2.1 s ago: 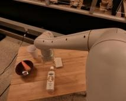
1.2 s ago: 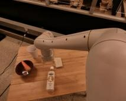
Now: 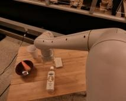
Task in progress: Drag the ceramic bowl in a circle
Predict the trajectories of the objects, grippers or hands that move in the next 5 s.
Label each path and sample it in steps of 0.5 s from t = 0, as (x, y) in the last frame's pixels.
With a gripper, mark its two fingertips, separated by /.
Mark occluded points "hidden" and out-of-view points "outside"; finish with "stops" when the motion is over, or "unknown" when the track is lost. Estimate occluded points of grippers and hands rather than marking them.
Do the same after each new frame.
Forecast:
dark ceramic bowl: (24, 68) (24, 68) (24, 68) (24, 68) (24, 68) (24, 68) (24, 68) (24, 68) (24, 68) (26, 68) (27, 67)
small shiny packet: (25, 73) (25, 73) (25, 73) (25, 73) (25, 73) (25, 73) (25, 73) (25, 73) (25, 73) (26, 72) (28, 72)
robot's right gripper: (44, 67)/(56, 65) (44, 67)/(56, 65) (44, 67)/(56, 65) (43, 67)/(56, 65) (39, 68)/(51, 64) (35, 65)/(47, 61) (33, 64)/(44, 60) (31, 65)/(42, 62) (30, 68)/(41, 64) (29, 69)/(37, 65) (34, 65)/(35, 65)

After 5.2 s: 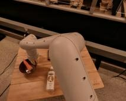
dark ceramic bowl: (28, 67) (33, 68) (32, 73) (29, 74) (27, 68) (28, 62) (36, 61) (38, 66) (33, 73) (27, 72) (25, 66)
orange carrot: (28, 65) (33, 67) (31, 72) (28, 73) (26, 68) (28, 61) (36, 60) (36, 66) (31, 73) (25, 73) (23, 66)
small shiny packet: (29, 71) (33, 73) (33, 76) (32, 76) (30, 72) (29, 66) (38, 64) (39, 69) (35, 75) (31, 73) (30, 67)
robot's right gripper: (36, 65)/(36, 65) (41, 66)/(42, 66) (41, 69)/(42, 69) (37, 72)/(38, 71) (33, 67)/(34, 67) (36, 61)/(37, 60) (45, 59)/(46, 59) (46, 65)/(47, 64) (41, 70)/(42, 70) (35, 70)/(36, 70) (33, 64)/(33, 64)

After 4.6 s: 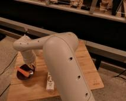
dark ceramic bowl: (26, 72) (25, 65) (31, 66) (36, 67) (36, 70) (29, 76) (26, 68) (30, 62) (32, 65) (34, 69) (34, 69)
orange carrot: (24, 72) (23, 65) (28, 66) (34, 67) (34, 70) (26, 77) (24, 69) (28, 62) (30, 66) (31, 70) (32, 70)
small shiny packet: (31, 73) (30, 66) (35, 67) (41, 67) (41, 70) (34, 76) (31, 70) (35, 63) (37, 67) (38, 70) (38, 70)
robot's right gripper: (34, 70)/(35, 69) (33, 63)/(34, 63) (41, 60)/(42, 60) (48, 61)/(49, 61) (45, 68)/(45, 68) (38, 73)/(38, 72) (34, 67)/(35, 66) (38, 61)/(39, 60) (43, 63)/(44, 63) (42, 67)/(43, 67) (40, 69)/(45, 67)

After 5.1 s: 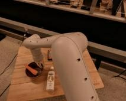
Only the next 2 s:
robot's right gripper: (40, 70)/(46, 66) (36, 71)/(49, 64) (35, 70)/(48, 64) (33, 65)/(47, 60) (33, 63)/(47, 58)

